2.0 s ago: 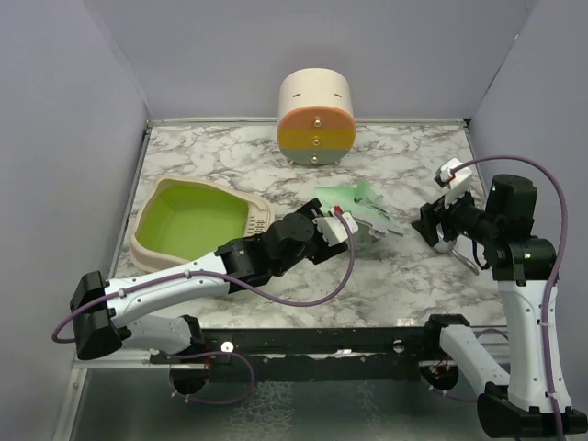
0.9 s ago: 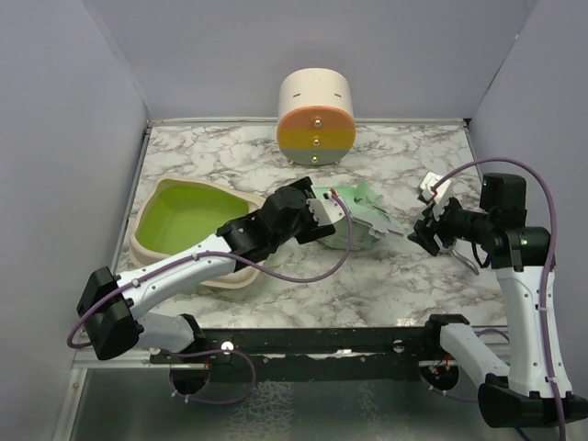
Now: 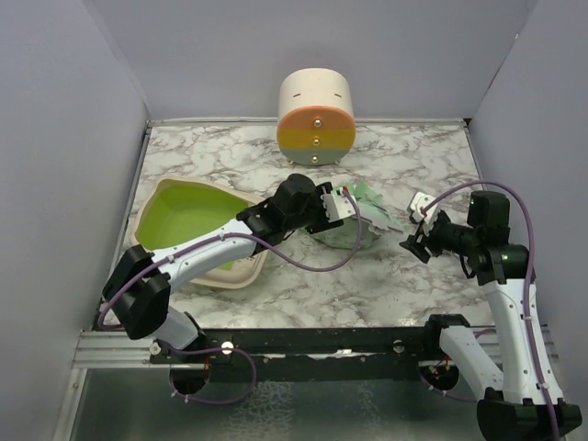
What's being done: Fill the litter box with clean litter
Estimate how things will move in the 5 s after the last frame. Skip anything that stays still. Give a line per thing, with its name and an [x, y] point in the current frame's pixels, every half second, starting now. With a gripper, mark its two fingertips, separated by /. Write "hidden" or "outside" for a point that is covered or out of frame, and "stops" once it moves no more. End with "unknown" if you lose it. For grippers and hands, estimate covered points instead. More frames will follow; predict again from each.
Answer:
robot's left gripper: [328, 199]/[334, 217] [337, 207]/[338, 208] stops
robot's right gripper: [401, 242]/[412, 220] [401, 234]/[412, 211] [398, 189]/[411, 172] [393, 119]/[406, 117] [389, 174]/[409, 164] [400, 205]/[416, 186] [383, 192]/[400, 177] [459, 127]/[496, 117] [436, 158]/[466, 146] [384, 231]/[399, 212] [379, 215]/[395, 200]

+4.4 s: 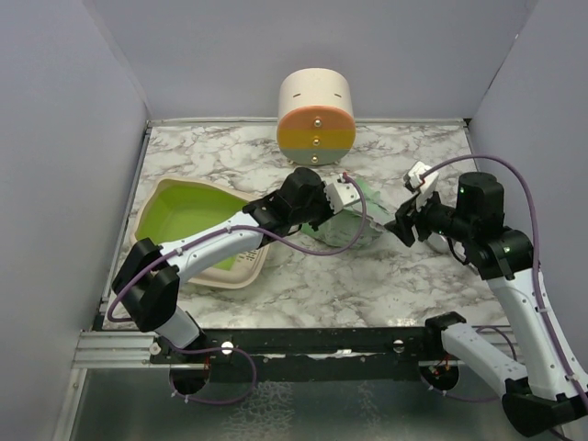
robot's right gripper: [386, 223]/[402, 205] [380, 214]/[395, 199] [377, 182]/[396, 165] [361, 189]/[379, 168] [375, 234]/[391, 213] [376, 231]/[391, 210] [377, 219]/[380, 216] [378, 218]/[380, 215] [398, 189]/[400, 187] [381, 212]/[398, 192] [373, 243]/[384, 220]

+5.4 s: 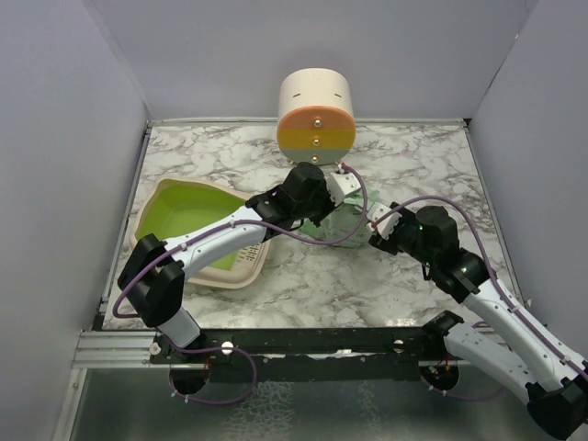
green litter bag: [347, 217] [348, 217] [349, 217] [351, 217] [352, 216] [354, 208] [356, 199] [356, 197] [356, 199] stops
thin grey bag clip: [370, 212] [378, 199] [391, 186] [424, 174] [450, 168] [440, 194] [438, 198] [437, 201] stops
robot's left gripper: [333, 206]/[334, 206] [334, 205]/[334, 206] [334, 205]/[335, 206] [333, 205]/[334, 206] [332, 204]/[333, 205] [335, 184]/[336, 185] [343, 164]/[344, 165] [333, 174]/[333, 175] [325, 152]/[340, 169] [308, 172]/[329, 195] [311, 172]/[331, 194]
robot's right gripper: [378, 230]/[390, 211] [384, 216]/[387, 212] [402, 188]/[406, 185] [450, 142]/[455, 141] [454, 166]/[458, 166] [444, 191]/[448, 191] [443, 195]/[447, 194] [433, 198]/[447, 196] [431, 173]/[446, 168] [407, 189]/[410, 190] [390, 210]/[391, 209]

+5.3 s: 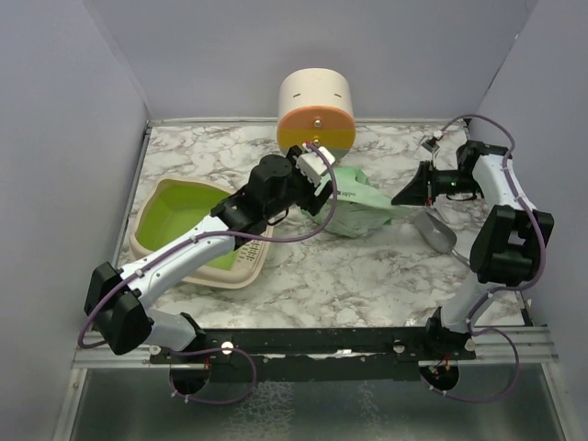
robot's left gripper: [312, 169]/[333, 191] [315, 159]/[335, 183] [293, 150]/[307, 156] [311, 170]/[320, 172] [325, 183]/[327, 184] [346, 177]/[347, 178] [323, 182]/[323, 183] [328, 183]/[329, 184] [330, 184]/[330, 185] stops
robot's right gripper: [391, 201]/[391, 200] [399, 195]/[400, 192] [400, 209]/[404, 201] [402, 208]/[406, 200] [401, 209]/[406, 200] [403, 206]/[408, 198] [400, 195]/[406, 188] [391, 192]/[396, 184] [388, 177]/[392, 170] [385, 196]/[388, 189] [376, 215]/[379, 206]

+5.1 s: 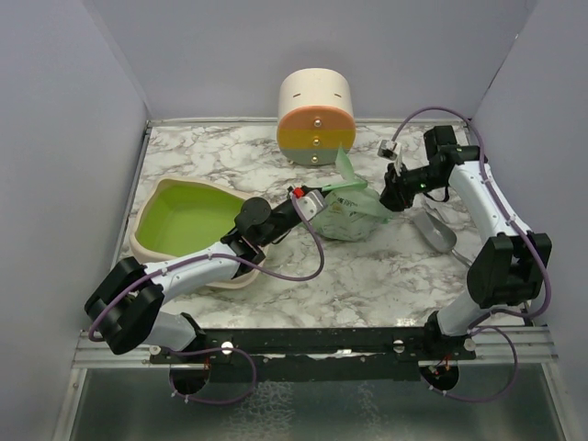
robot's left gripper: [333, 186]/[334, 187] [339, 180]/[343, 186] [345, 169]/[362, 198] [335, 166]/[351, 196] [319, 161]/[333, 186] [347, 181]/[347, 182] [347, 177]/[347, 178] stops
robot's right gripper: [375, 210]/[376, 206] [382, 185]/[384, 183] [389, 168]/[391, 166] [387, 162]/[389, 161] [388, 161]/[390, 160] [389, 155]/[391, 154] [394, 135]/[405, 127] [393, 198]/[403, 189] [387, 214]/[395, 200] [385, 208]/[385, 205] [387, 216]/[388, 213]

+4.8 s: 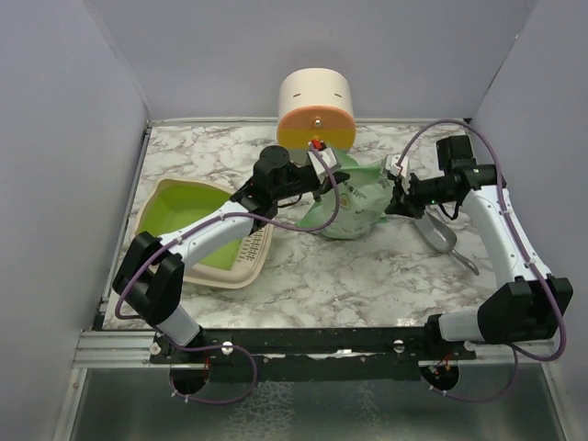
grey metal scoop: [443, 240] [443, 240] [443, 240] [443, 240] [443, 240] [443, 240] [443, 240] [443, 240] [443, 241] [447, 227] [459, 185]
robot's left gripper: [349, 174]/[350, 175] [350, 175]/[351, 176] [350, 175]/[350, 176] [334, 153]/[350, 185] [320, 151]/[327, 163] [354, 195]/[362, 209] [366, 206]/[375, 223] [367, 212]/[376, 227] [365, 216]/[373, 230] [364, 217]/[374, 232] [363, 193]/[381, 216]
robot's right gripper: [386, 211]/[386, 209] [389, 215]/[390, 212] [391, 216]/[392, 214] [399, 208]/[402, 199] [471, 165]/[490, 158] [478, 229]/[495, 228] [453, 232]/[469, 223] [451, 238]/[465, 228] [447, 244]/[455, 239] [455, 228]/[456, 227] [469, 176]/[471, 175]

